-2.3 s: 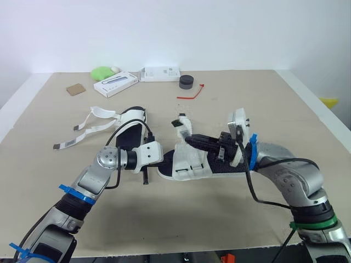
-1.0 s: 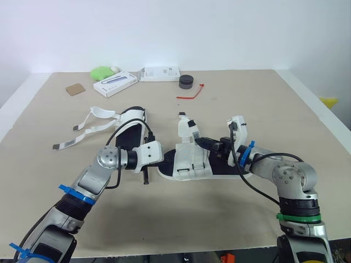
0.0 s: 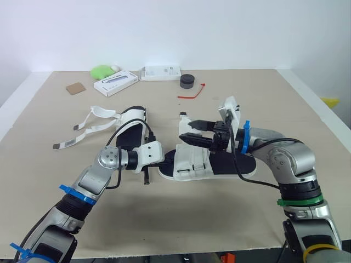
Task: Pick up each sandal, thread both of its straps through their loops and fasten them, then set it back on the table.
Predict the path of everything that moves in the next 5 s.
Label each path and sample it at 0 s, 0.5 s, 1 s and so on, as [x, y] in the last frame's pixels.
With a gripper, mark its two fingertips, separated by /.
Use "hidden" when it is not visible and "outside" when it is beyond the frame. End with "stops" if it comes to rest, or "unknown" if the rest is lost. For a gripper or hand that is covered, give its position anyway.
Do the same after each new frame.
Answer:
right gripper: [179, 136]/[188, 124] [186, 135]/[191, 129] [190, 135]/[192, 133] [189, 136]/[191, 134] [191, 139]/[193, 137] [186, 131]/[188, 130] [179, 120]/[181, 120] [172, 110]/[174, 110] [171, 104]/[172, 105] [172, 107]/[173, 108] [171, 153]/[172, 155]

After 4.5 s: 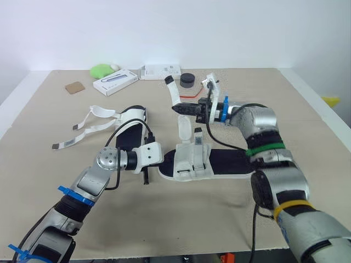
right gripper: [172, 107]/[173, 108] [171, 153]/[172, 155] [174, 153]/[180, 163] [184, 153]/[193, 180] [185, 198]/[188, 187] [168, 203]/[172, 188] [163, 191]/[165, 190] [166, 190]/[168, 188] [166, 192]/[168, 190] [166, 194]/[169, 192] [167, 196]/[169, 194]

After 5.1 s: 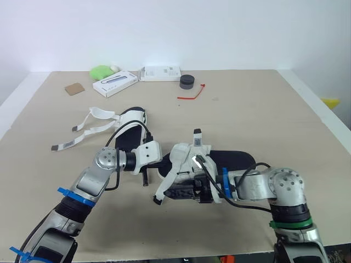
right gripper: [163, 193]/[166, 191] [154, 183]/[156, 183] [159, 180]/[161, 180] [170, 171]/[172, 171] [181, 161]/[182, 162] [191, 152]/[193, 152] [188, 154]/[190, 155] [183, 155]/[185, 156] [175, 154]/[177, 155] [175, 157]/[176, 158] [183, 154]/[185, 155]

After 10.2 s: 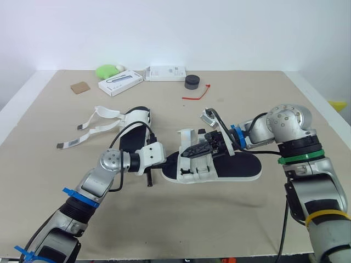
right gripper: [180, 155]/[182, 156] [180, 157]/[182, 158] [181, 159]/[183, 160] [182, 162]/[183, 163] [179, 158]/[180, 159] [177, 156]/[179, 157] [180, 162]/[182, 162] [181, 170]/[184, 168] [183, 180]/[189, 174] [185, 190]/[194, 180] [187, 198]/[198, 184]

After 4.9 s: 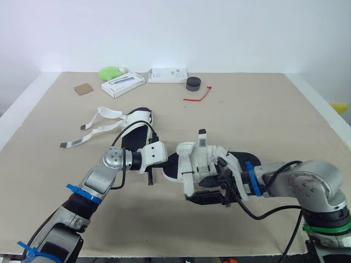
right gripper: [186, 198]/[199, 184] [187, 196]/[194, 188] [187, 199]/[190, 197] [188, 201]/[191, 204] [187, 187]/[194, 200] [186, 173]/[196, 196] [182, 181]/[197, 199] [178, 186]/[188, 197] [178, 184]/[181, 187] [175, 156]/[177, 157] [182, 148]/[185, 145]

